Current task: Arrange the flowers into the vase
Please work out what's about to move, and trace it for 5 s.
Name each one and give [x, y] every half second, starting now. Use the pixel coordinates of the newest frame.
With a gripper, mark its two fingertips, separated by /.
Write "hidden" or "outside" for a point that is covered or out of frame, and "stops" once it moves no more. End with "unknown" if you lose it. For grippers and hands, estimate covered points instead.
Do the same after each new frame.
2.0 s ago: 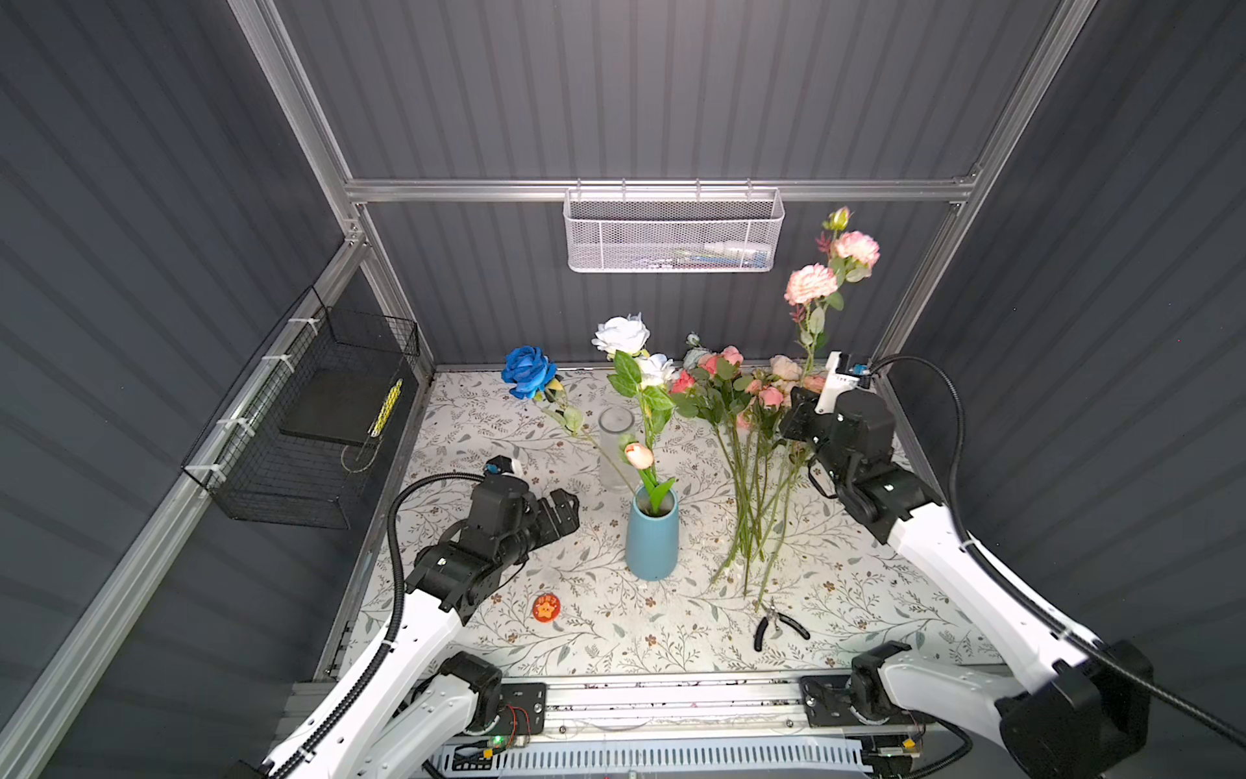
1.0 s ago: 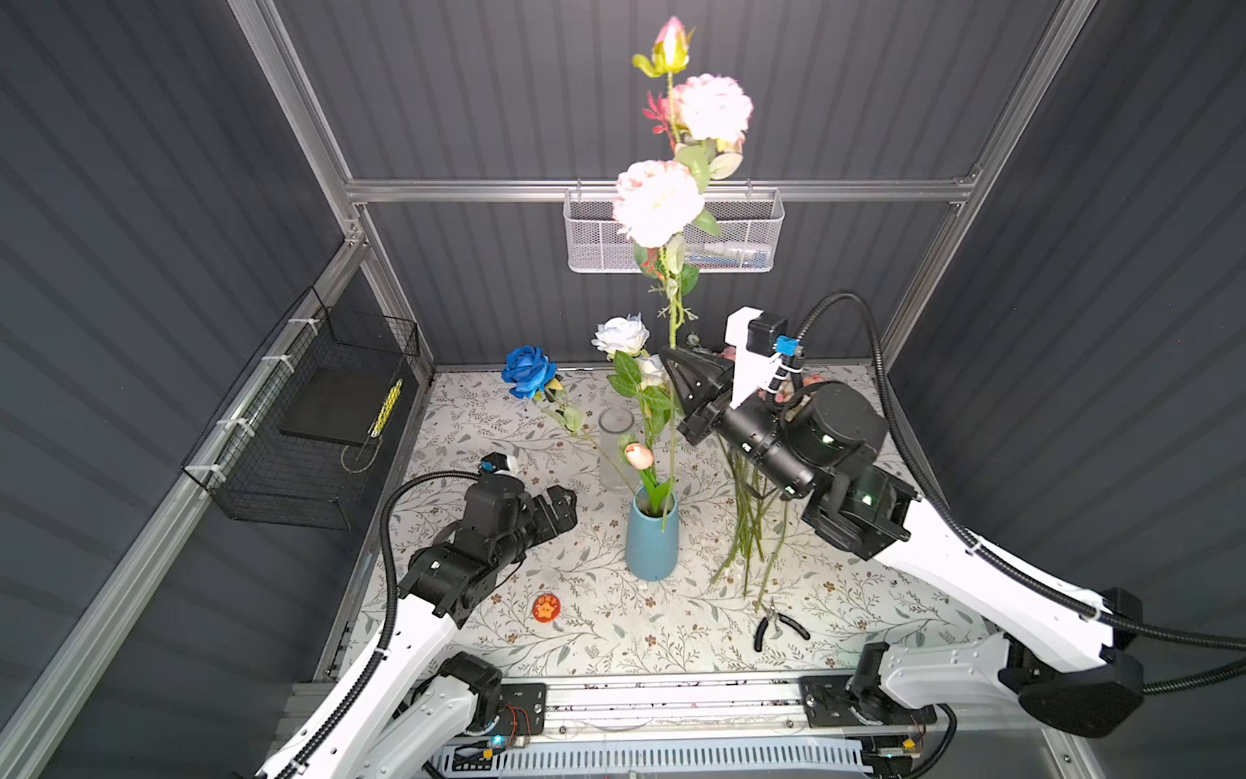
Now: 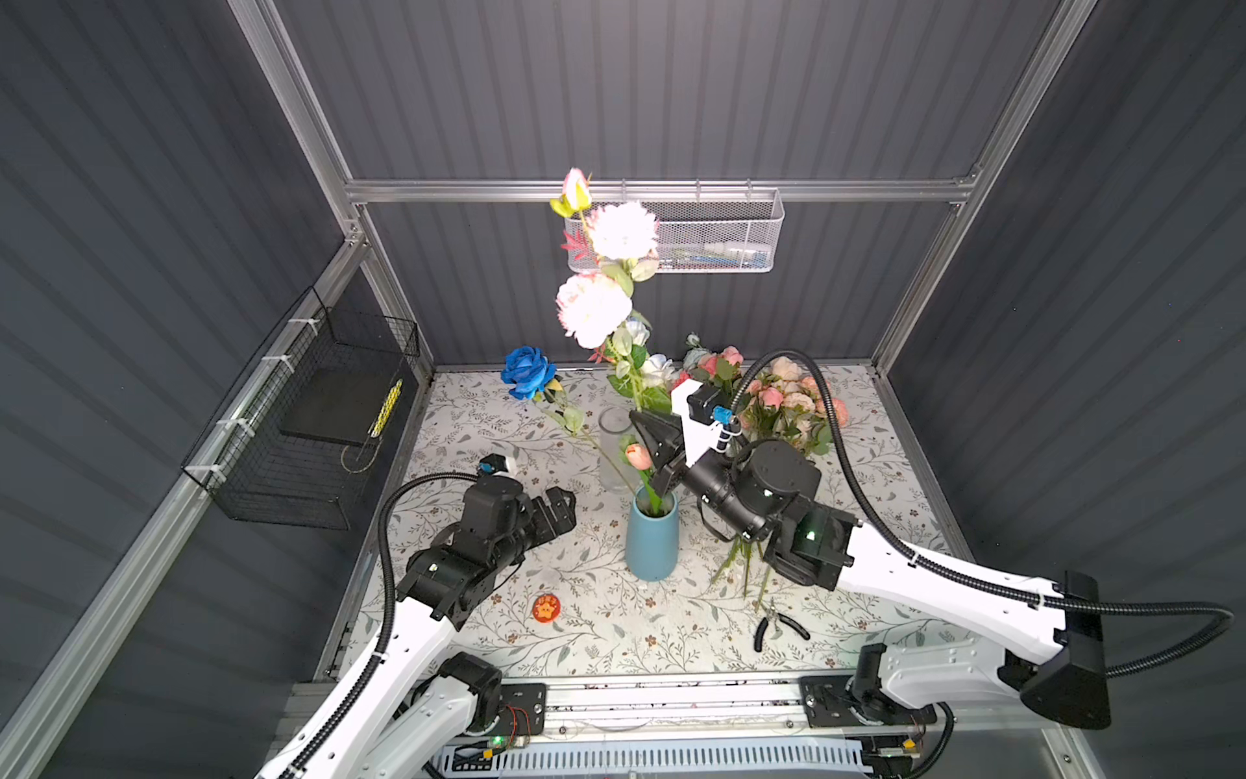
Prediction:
pale pink peony spray: [619, 312] [647, 385] [590, 375] stops
cream rose: [785, 462] [785, 462] [785, 462] [785, 462] [785, 462] [785, 462] [787, 457] [791, 412] [788, 427] [785, 414] [783, 322]
pink rose: [790, 462] [790, 462] [790, 462] [790, 462] [790, 462] [791, 462] [793, 458] [794, 433] [794, 450] [780, 495] [774, 511]
robot's right gripper: [633, 412]/[634, 411] [641, 446]/[663, 433] [682, 473]/[717, 451] [747, 457]/[775, 464] [750, 461]/[765, 469] [749, 470]/[759, 476] [756, 469]/[757, 470] [763, 429]/[764, 429] [772, 429]/[772, 430] [770, 428]/[771, 429] [757, 400]/[758, 399]

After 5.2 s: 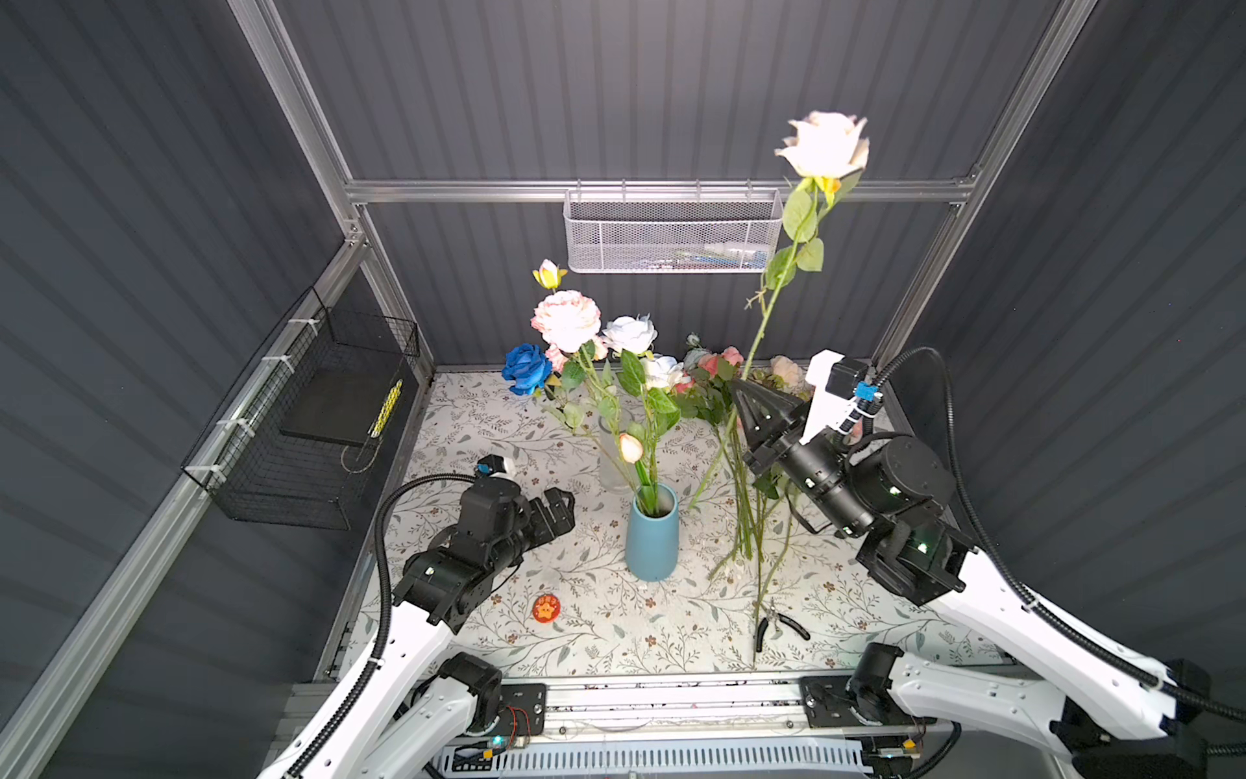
cream rose: [783, 278] [709, 296] [668, 355] [663, 380] stops
pink rose: [773, 514] [773, 514] [773, 514] [773, 514] [773, 514] [773, 514] [773, 514] [777, 507] [787, 437] [780, 314] [701, 307]
robot's right gripper: [733, 379]/[735, 379] [674, 378]/[675, 377] [651, 448]/[662, 442] [683, 468]/[717, 452] [729, 508]/[760, 509] [754, 536]/[771, 543] [755, 552]/[768, 558] [759, 569]/[759, 569] [756, 512]/[757, 512] [707, 413]/[708, 413] [657, 410]/[659, 410]

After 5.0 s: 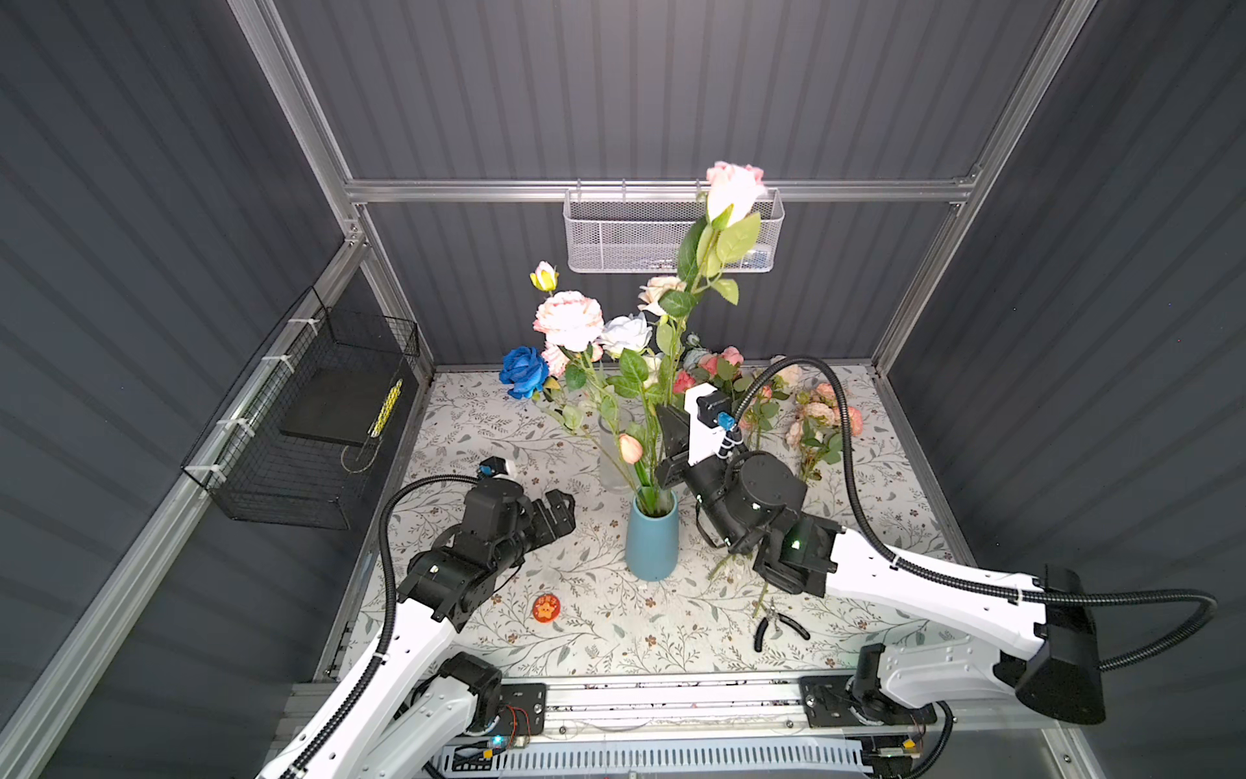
pink rose: [703, 300] [684, 395] [689, 417] stops
cream peony spray: [802, 477] [802, 477] [802, 477] [802, 477] [802, 477] [802, 477] [802, 477] [814, 464] [836, 389] [804, 280] [702, 286]
robot's right gripper: [658, 406]/[659, 406] [652, 460]/[677, 449] [683, 486]/[721, 472] [751, 495]/[780, 499] [795, 511]/[815, 522] [788, 500]/[803, 508] [790, 504]/[796, 506] [800, 496]/[802, 497] [810, 443]/[812, 444] [748, 376]/[750, 375] [677, 363]/[679, 362]

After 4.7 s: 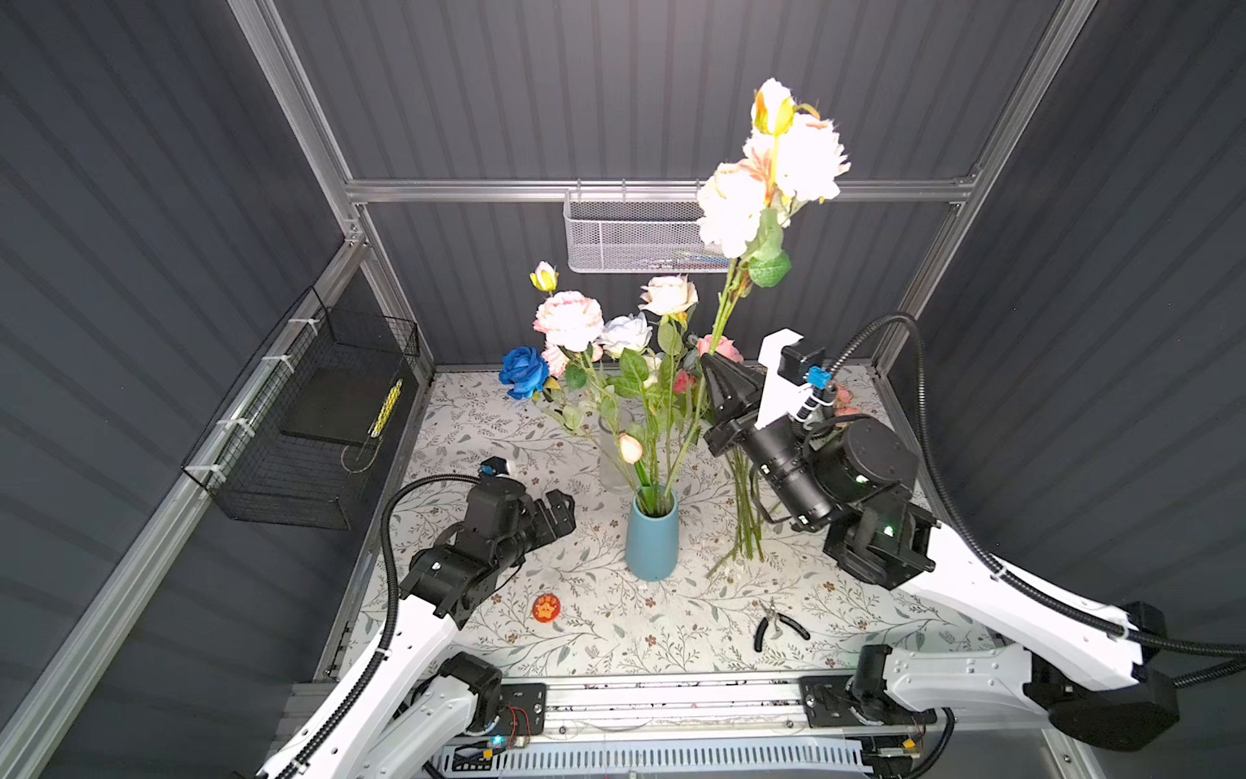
cream peony spray: [750, 249] [660, 317] [648, 386] [646, 398] stops
coral peony spray: [812, 460] [812, 460] [812, 460] [812, 460] [812, 460] [812, 460] [812, 460] [813, 461] [818, 443] [834, 394] [846, 315]
robot's right gripper: [704, 355]/[707, 354] [660, 396]/[662, 395] [656, 455]/[660, 453] [667, 471]/[693, 460] [715, 487]/[752, 477] [768, 488]/[801, 500] [789, 489]/[817, 509] [785, 489]/[804, 503] [801, 483]/[803, 484] [816, 455]/[818, 455] [844, 413]/[846, 414]

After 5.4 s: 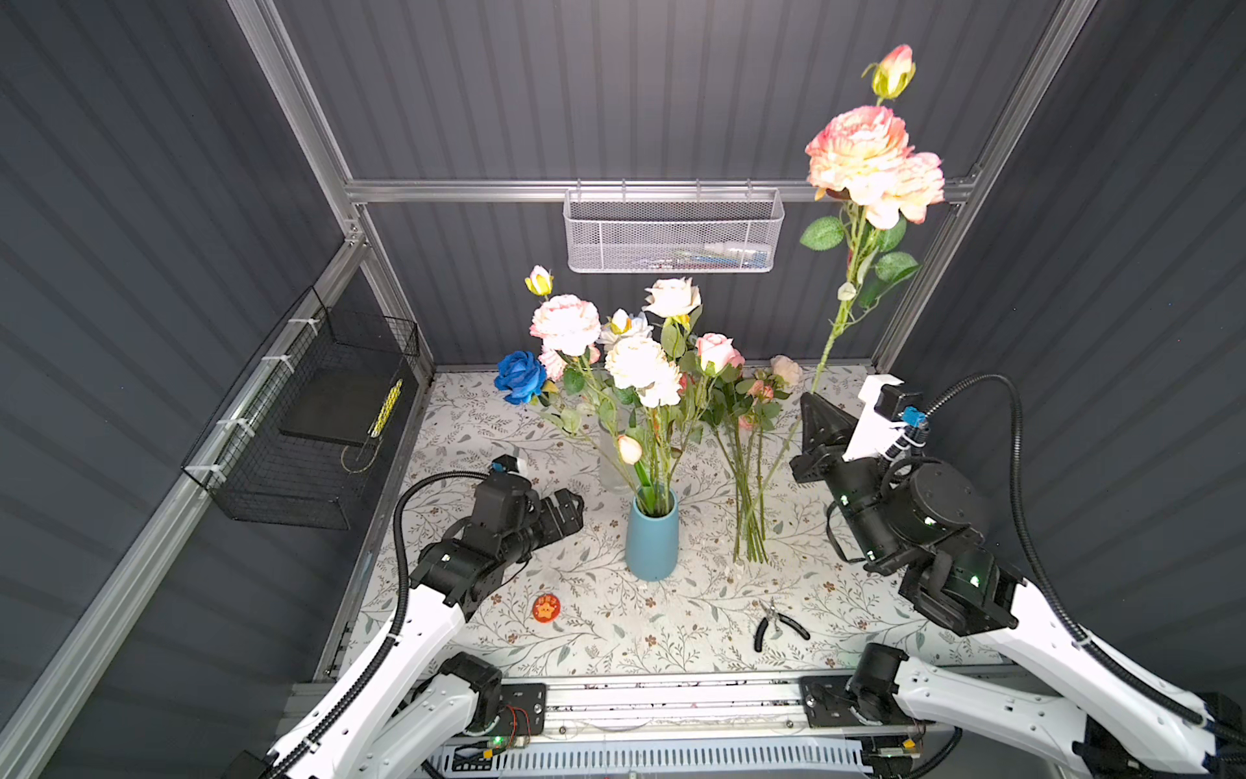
cream rose: [666, 382] [666, 382] [666, 382] [669, 384] [682, 389] stops
coral peony spray: [851, 238] [770, 214] [666, 253] [621, 349] [641, 381] stops
clear glass vase: [619, 450] [619, 450] [619, 450] [619, 450] [619, 450] [619, 450] [619, 450] [619, 450] [619, 450] [611, 453] [591, 471]
robot's left gripper: [537, 519]/[582, 501] [536, 520]/[581, 502] [535, 521]/[580, 503] [535, 521]/[579, 503] [540, 519]/[584, 502] [543, 517]/[587, 499] [548, 486]/[584, 461] [573, 430]/[602, 410] [587, 423]/[604, 413] [584, 421]/[587, 419] [576, 433]/[578, 432]
robot's right gripper: [805, 394]/[807, 394] [724, 367]/[726, 366] [660, 393]/[662, 392] [658, 459]/[661, 457] [660, 496]/[683, 483] [675, 518]/[710, 497] [694, 533]/[729, 515] [709, 535]/[744, 519] [715, 538]/[751, 523] stops

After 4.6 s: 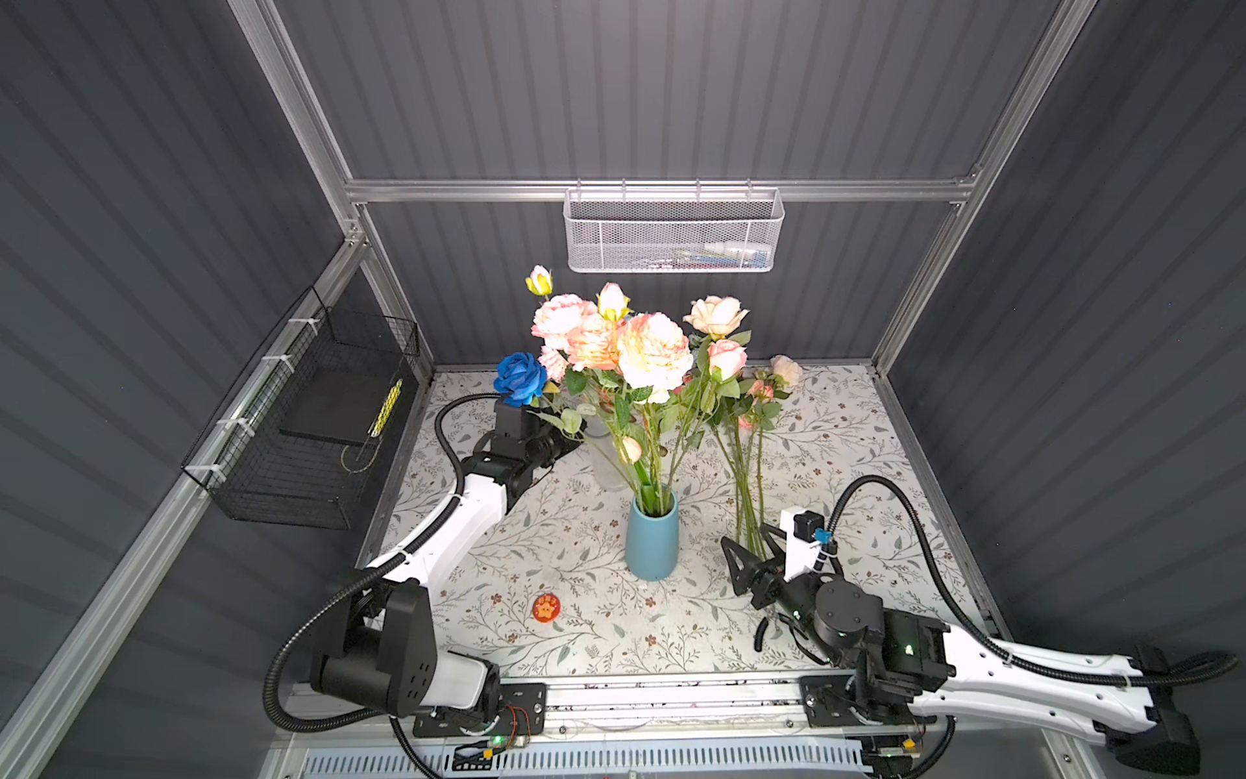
pale pink peony spray: [588, 378] [588, 378] [588, 378] [588, 378] [588, 378] [588, 378] [588, 378] [584, 365] [577, 352] [560, 337] [541, 323]
cream rose: [689, 391] [689, 391] [689, 391] [689, 391] [689, 391] [689, 391] [689, 391] [686, 383] [680, 373] [662, 357] [641, 341]
pink rose: [697, 421] [697, 421] [697, 421] [697, 421] [697, 421] [697, 421] [697, 421] [692, 411] [684, 400] [666, 383] [645, 367]
cream peony spray: [644, 405] [644, 405] [644, 405] [644, 405] [644, 405] [644, 405] [644, 405] [639, 394] [632, 382] [616, 364] [599, 346]
coral peony spray: [637, 376] [634, 379] [633, 382] [633, 382] [633, 382] [633, 382] [633, 382] [624, 370] [612, 356] [592, 337] [572, 319]
clear glass vase: [609, 454] [587, 475] [564, 498] [546, 520] stops
teal vase: [652, 538] [652, 538] [652, 538] [652, 538] [652, 538] [652, 538] [652, 538] [647, 526] [640, 512] [625, 494] [611, 476]
blue rose: [561, 417] [561, 417] [561, 417] [561, 417] [561, 417] [561, 417] [561, 417] [557, 404] [552, 389] [537, 373] [521, 359]
white rose spray: [639, 389] [639, 389] [639, 389] [639, 389] [639, 389] [639, 389] [639, 389] [633, 378] [626, 364] [610, 347] [593, 330]
cream tulip: [641, 473] [641, 473] [641, 473] [641, 473] [641, 473] [641, 473] [641, 473] [635, 461] [628, 448] [612, 430] [596, 413]
robot's left gripper: [582, 423]/[584, 422] [571, 438]/[573, 437] [535, 475]/[537, 473] [517, 495]/[519, 494] stops
robot's right gripper: [723, 538]/[759, 525] [725, 538]/[761, 525] [725, 539]/[761, 527] [681, 587]/[717, 565] [663, 600]/[694, 582] [657, 588]/[688, 572] [652, 583]/[684, 568] [646, 575]/[676, 561] [638, 559]/[667, 546] [626, 541]/[655, 529] [612, 523]/[641, 511]

